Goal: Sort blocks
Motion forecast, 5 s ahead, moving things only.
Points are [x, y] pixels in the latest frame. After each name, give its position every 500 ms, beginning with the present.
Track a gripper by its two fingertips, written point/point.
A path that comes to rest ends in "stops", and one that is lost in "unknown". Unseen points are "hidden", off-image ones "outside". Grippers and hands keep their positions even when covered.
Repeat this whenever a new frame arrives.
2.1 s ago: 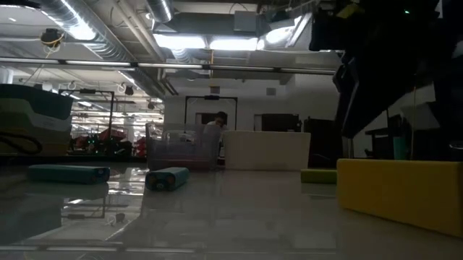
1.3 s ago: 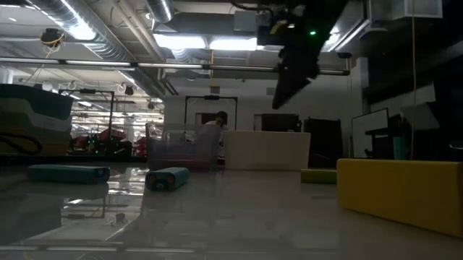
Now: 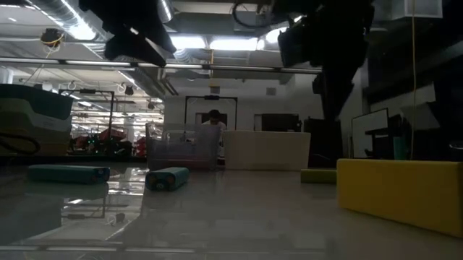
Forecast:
olive green block: [324, 176] [324, 176] [311, 165] [298, 154] [270, 123] hidden hidden hidden hidden hidden hidden
robot's right gripper: [331, 108]/[328, 122] [344, 157]/[344, 162] [347, 180]/[349, 179] [341, 187]/[343, 186] [265, 122]/[268, 123] [263, 111]/[268, 110] [304, 99]/[307, 100] [369, 96]/[363, 98] [407, 124]/[394, 124] [414, 146]/[399, 142] [416, 153]/[411, 151]

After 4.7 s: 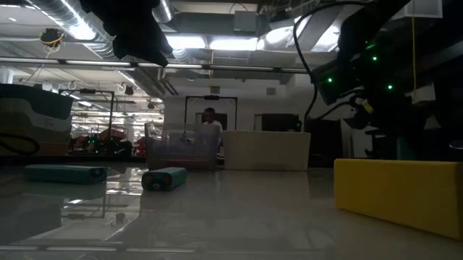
teal block: [404, 159] [402, 149] [307, 87] [226, 30] [218, 21] [211, 12] [205, 5] [202, 3] [200, 1] [199, 1] hidden
robot's left gripper: [168, 64]/[171, 53] [168, 63]/[172, 51] [167, 50]/[171, 36] [187, 37]/[193, 24] [196, 20]/[199, 1] [200, 9]/outside [201, 3]/outside [200, 9]/outside [201, 0]/outside outside outside
robot's right gripper: [418, 152]/[404, 148] [407, 152]/[404, 152] [282, 94]/[283, 98] [223, 23]/[224, 30] [217, 11]/[218, 17] [211, 4]/[212, 11] outside/[210, 3] outside outside outside outside/[211, 10]

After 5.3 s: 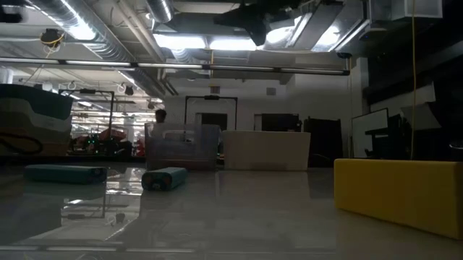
teal block: [67, 174] [67, 174] [67, 174] [67, 174] [67, 174] [67, 174] [67, 174] [57, 139] [45, 92] hidden hidden
robot's left gripper: outside outside outside outside outside [88, 108]/[71, 102] [70, 168]/[46, 168] [58, 185]/[40, 187] outside outside outside
robot's right gripper: outside/[214, 18] [218, 6]/[219, 27] [218, 10]/[221, 31] [218, 11]/[221, 31] [218, 11]/[221, 31] [218, 11]/[221, 31] [218, 11]/[221, 31] [219, 11]/[221, 32] [219, 7]/[222, 30] outside/[246, 8] outside

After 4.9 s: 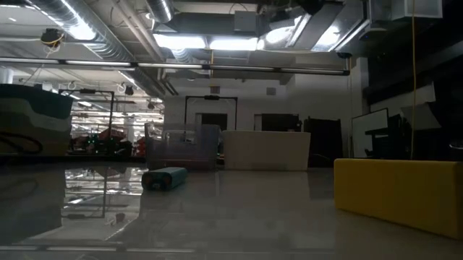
yellow block: [402, 194] [402, 194] [402, 194] [402, 194] [402, 194] [403, 191] [404, 186] [405, 181] [335, 133] [247, 74] [159, 15]
robot's left gripper: outside outside outside outside outside outside outside outside outside [62, 41]/[46, 14] [124, 36]/[129, 12]
robot's right gripper: outside outside [345, 49]/[371, 100] [346, 111]/[381, 151] [369, 110]/[406, 140] [353, 145]/[392, 172] [347, 172]/[385, 194] [356, 212]/[381, 222] [253, 175]/[269, 188] [131, 40]/[137, 62] outside/[142, 5]

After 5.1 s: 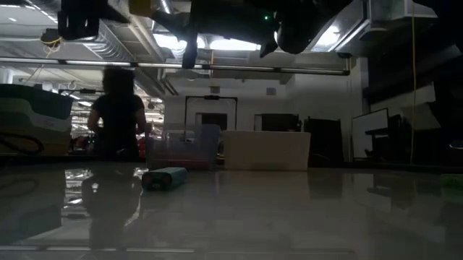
robot's left gripper: [129, 24]/outside [140, 4]/outside outside outside outside outside outside outside [59, 12]/outside outside outside
robot's right gripper: outside/[142, 5] outside outside outside outside outside outside/[132, 27] outside/[132, 27] outside/[140, 31] outside/[153, 45] outside/[160, 58]

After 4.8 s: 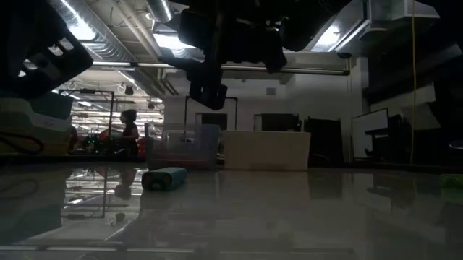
robot's left gripper: outside outside outside outside outside outside outside outside outside outside [84, 64]/[108, 46]
robot's right gripper: outside/[159, 56] [165, 0]/[160, 59] [165, 2]/[158, 59] [162, 6]/[157, 62] [162, 6]/[157, 62] [158, 11]/[155, 65] [158, 10]/[154, 64] outside/[157, 37] [199, 97]/[179, 110] [221, 144]/[193, 140] [225, 128]/[200, 130]

